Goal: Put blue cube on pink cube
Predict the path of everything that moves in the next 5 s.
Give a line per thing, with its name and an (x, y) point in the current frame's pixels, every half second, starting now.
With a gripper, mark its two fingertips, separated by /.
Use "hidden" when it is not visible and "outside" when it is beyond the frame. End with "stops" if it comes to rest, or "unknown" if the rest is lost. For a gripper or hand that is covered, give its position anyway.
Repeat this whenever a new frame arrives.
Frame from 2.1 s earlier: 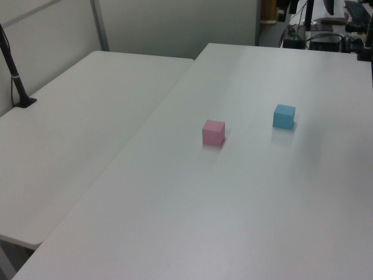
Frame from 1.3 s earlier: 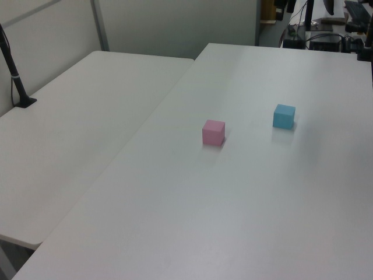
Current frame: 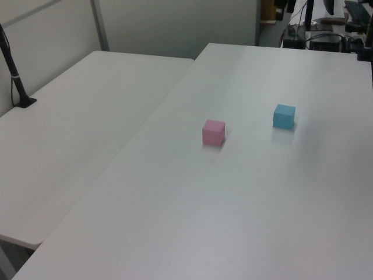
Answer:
gripper: (290, 13)/(279, 21) (290, 13)/(279, 21) (290, 13)/(279, 21) (289, 14)/(278, 21) (289, 14)/(278, 22) (287, 16)/(277, 24) (286, 16)/(275, 24) (284, 16)/(277, 24) (288, 16)/(285, 25) (294, 30)/(290, 39) (298, 64)/(296, 74)

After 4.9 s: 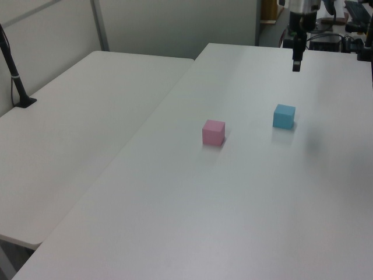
blue cube: (284, 117) (284, 117) (284, 117) (284, 117) (283, 116) (278, 105) (271, 79) (266, 59) (249, 65) (223, 91) (213, 111)
gripper: (299, 61)/(296, 71) (295, 83)/(292, 94) (290, 96)/(286, 108) (291, 104)/(288, 117) (289, 110)/(285, 122) (283, 107)/(280, 115) (276, 74)/(272, 81) (273, 54)/(268, 60) (255, 61)/(251, 67) (228, 86)/(225, 93) (219, 106)/(214, 114)

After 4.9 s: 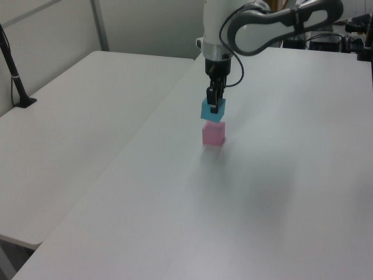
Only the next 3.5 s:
blue cube: (213, 110) (213, 117) stops
gripper: (219, 104)/(214, 112) (218, 111)/(214, 120) (220, 115)/(215, 124) (219, 113)/(213, 124) (220, 101)/(211, 116) (247, 53)/(234, 64) (278, 27)/(265, 38) (287, 23)/(279, 35)

